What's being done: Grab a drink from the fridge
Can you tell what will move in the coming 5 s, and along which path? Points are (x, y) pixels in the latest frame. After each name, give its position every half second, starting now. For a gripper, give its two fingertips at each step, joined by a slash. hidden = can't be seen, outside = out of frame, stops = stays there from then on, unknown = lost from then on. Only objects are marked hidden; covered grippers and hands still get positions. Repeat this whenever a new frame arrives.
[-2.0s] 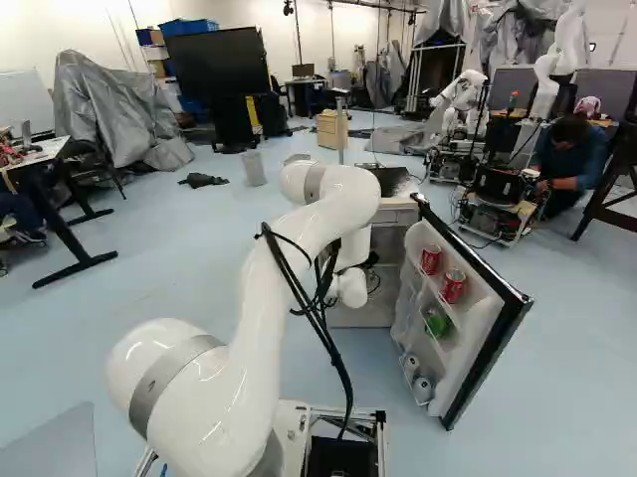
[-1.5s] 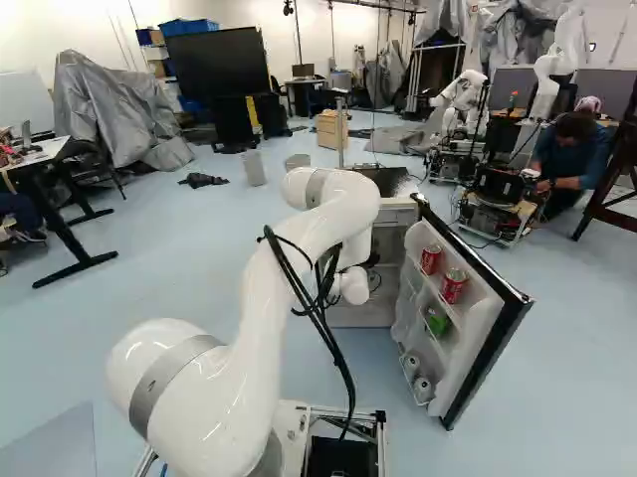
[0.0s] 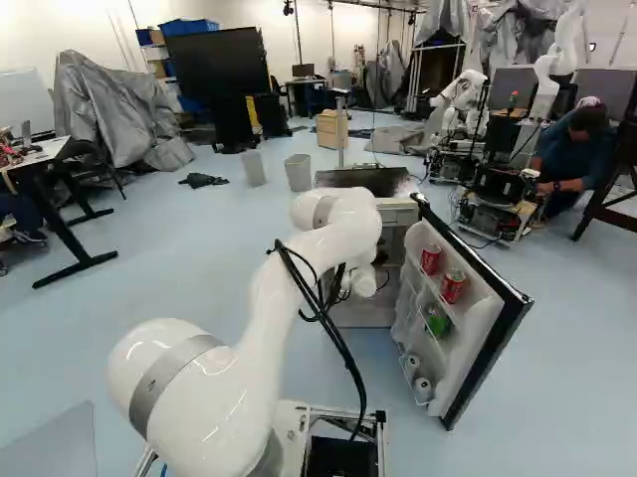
robot's right gripper: (353, 251)/(380, 251) (358, 250)/(385, 251) (358, 248)/(385, 248) (358, 246)/(385, 246) (358, 244)/(385, 244) (357, 243)/(383, 242) (354, 242)/(381, 242) (361, 241)/(374, 240) (362, 243)/(372, 243) (361, 248)/(371, 248) (359, 248)/(369, 248)

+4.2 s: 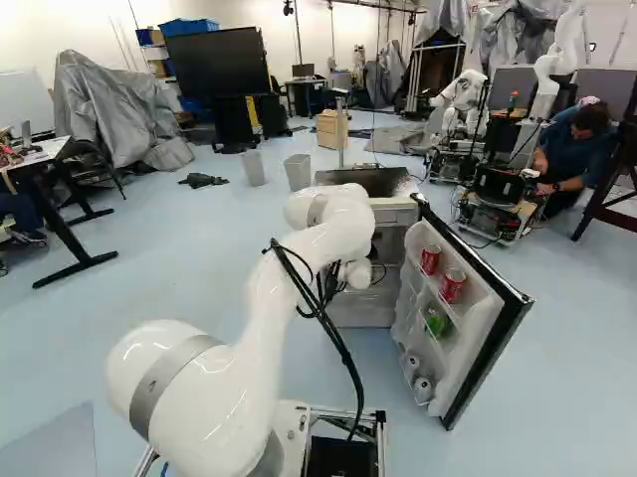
red soda can: hidden hidden hidden hidden hidden (352, 243) (349, 240) (346, 235) (343, 231) (340, 224) (338, 216)
robot's right gripper: (362, 245)/(372, 245) (360, 248)/(370, 248) (358, 248)/(368, 249) (355, 248)/(366, 249) (351, 248)/(363, 249) (349, 244)/(361, 245) (349, 237)/(361, 238) (344, 234)/(357, 234) (339, 231)/(352, 231) (333, 226)/(347, 227) (333, 217)/(347, 217)

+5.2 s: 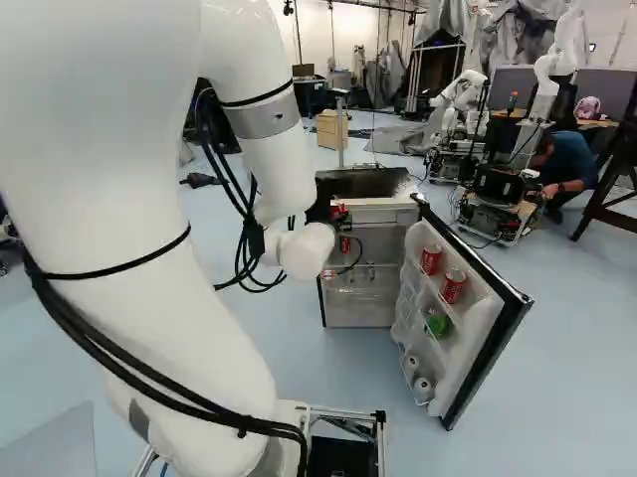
red soda can: (337, 213) (337, 200) (338, 194) (340, 188) (343, 185) (346, 183) (349, 181) stops
robot's right gripper: (333, 213)/(347, 213) (333, 203)/(347, 202) (334, 197)/(348, 196) (335, 190)/(349, 188) (338, 184)/(352, 182) (341, 181)/(355, 180) (344, 177)/(357, 175) (347, 179)/(360, 177) (349, 179)/(361, 177) (340, 181)/(369, 177) (336, 186)/(372, 181)

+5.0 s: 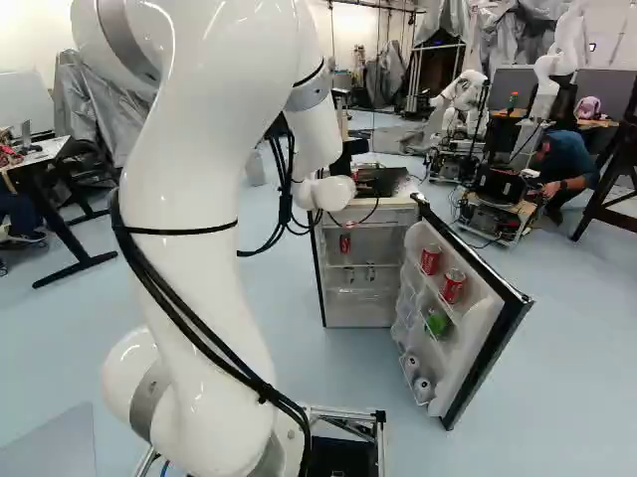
robot's right gripper: (336, 186)/(372, 181) (343, 186)/(382, 182) (360, 196)/(401, 196) (379, 200)/(423, 204) (399, 201)/(444, 212) (416, 205)/(463, 223) (430, 208)/(476, 235) (440, 218)/(481, 251) (457, 221)/(499, 257) (473, 221)/(515, 257) (476, 229)/(515, 264)

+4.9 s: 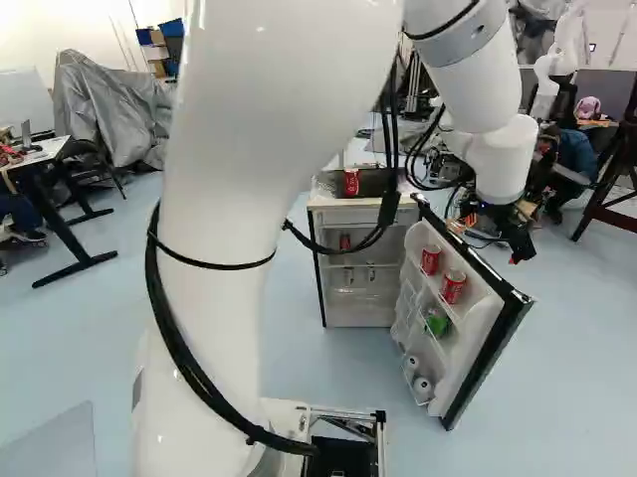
black mini fridge door: (456, 310) (456, 310) (456, 310) (456, 310) (456, 310) (441, 314) (424, 316) (409, 314) (397, 310) (385, 305) (378, 298)
robot's right gripper: (476, 228)/(515, 263) (481, 232)/(519, 266) (486, 238)/(524, 273) (476, 244)/(512, 280) (469, 246)/(505, 282) (460, 246)/(496, 281) (452, 246)/(486, 280) (442, 245)/(476, 280) (431, 245)/(464, 279) (417, 243)/(450, 275) (401, 240)/(434, 269)

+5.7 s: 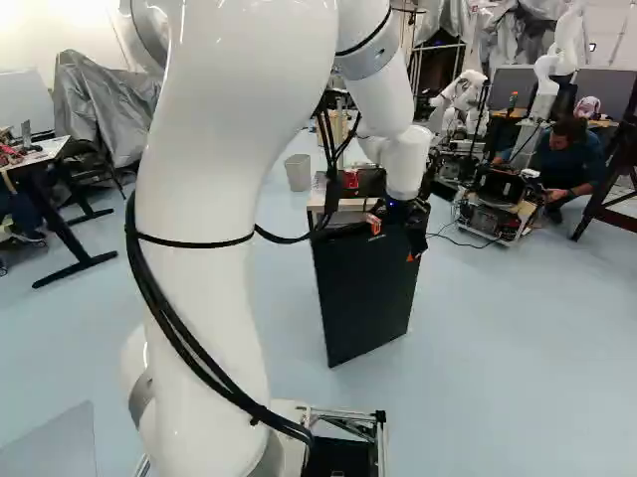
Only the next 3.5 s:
black mini fridge door: (367, 287) (366, 280) (366, 273) (366, 269) stops
robot's right gripper: (380, 235)/(413, 261) (366, 232)/(398, 255) (352, 228)/(385, 249) (341, 225)/(373, 243) (335, 221)/(367, 237) (333, 222)/(365, 239) (334, 223)/(367, 240) (336, 214)/(370, 229)

